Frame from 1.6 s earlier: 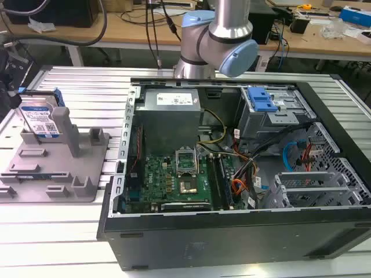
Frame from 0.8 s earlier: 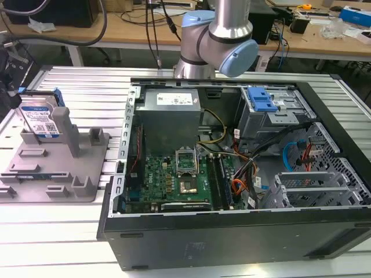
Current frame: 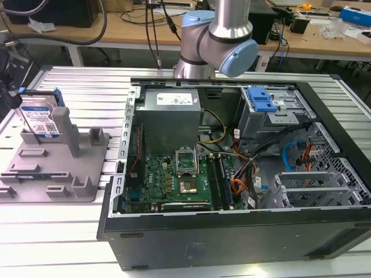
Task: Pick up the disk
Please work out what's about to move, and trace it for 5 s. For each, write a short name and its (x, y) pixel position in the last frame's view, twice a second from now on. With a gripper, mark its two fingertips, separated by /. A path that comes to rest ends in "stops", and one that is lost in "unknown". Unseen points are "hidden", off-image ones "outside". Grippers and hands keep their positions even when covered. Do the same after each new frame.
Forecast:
gripper: (17, 107)/(0, 109) (17, 108)/(0, 109) (17, 108)/(0, 110) (17, 109)/(0, 110) (20, 108)/(0, 111) (22, 106)/(0, 112) (25, 105)/(0, 114) (27, 104)/(0, 115) (26, 104)/(0, 116) (25, 103)/(3, 117) (23, 103)/(6, 118)

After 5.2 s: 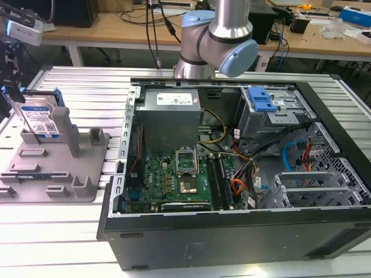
gripper: (22, 103)/(7, 118) (21, 103)/(8, 118) (21, 103)/(9, 118) (20, 103)/(9, 118) (19, 97)/(8, 112) (18, 92)/(7, 106) (17, 88)/(7, 101) (18, 85)/(7, 97) (18, 82)/(8, 94) (18, 81)/(9, 93) (20, 82)/(11, 94)

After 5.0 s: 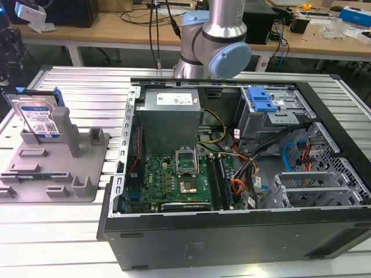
gripper: (20, 82)/(11, 94) (20, 83)/(11, 96) (21, 85)/(12, 97) (22, 87)/(14, 100) (22, 89)/(15, 101) (23, 90)/(16, 103) (24, 92)/(17, 105) (25, 94)/(18, 107) stops

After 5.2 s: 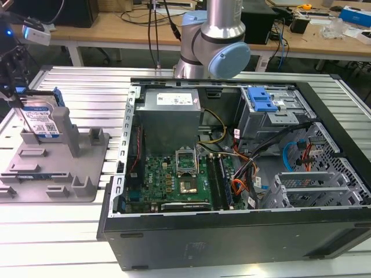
gripper: (26, 95)/(19, 108) (27, 96)/(20, 109) (27, 97)/(20, 110) (27, 97)/(20, 110) (27, 97)/(20, 110) (26, 100)/(21, 109) stops

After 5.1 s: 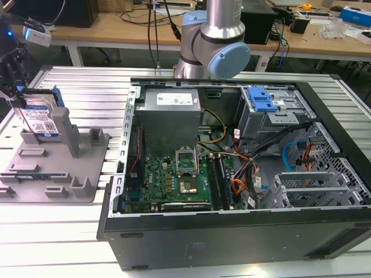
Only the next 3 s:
hard disk in blue caddy: (39, 113) (37, 108) (35, 102) (30, 93) (25, 80) (20, 68) (15, 56)
gripper: (24, 101)/(21, 107) (21, 95)/(18, 101) (17, 89)/(15, 95) (11, 77)/(9, 83) (3, 61)/(3, 67) (0, 47)/(0, 52) (0, 32)/(0, 38)

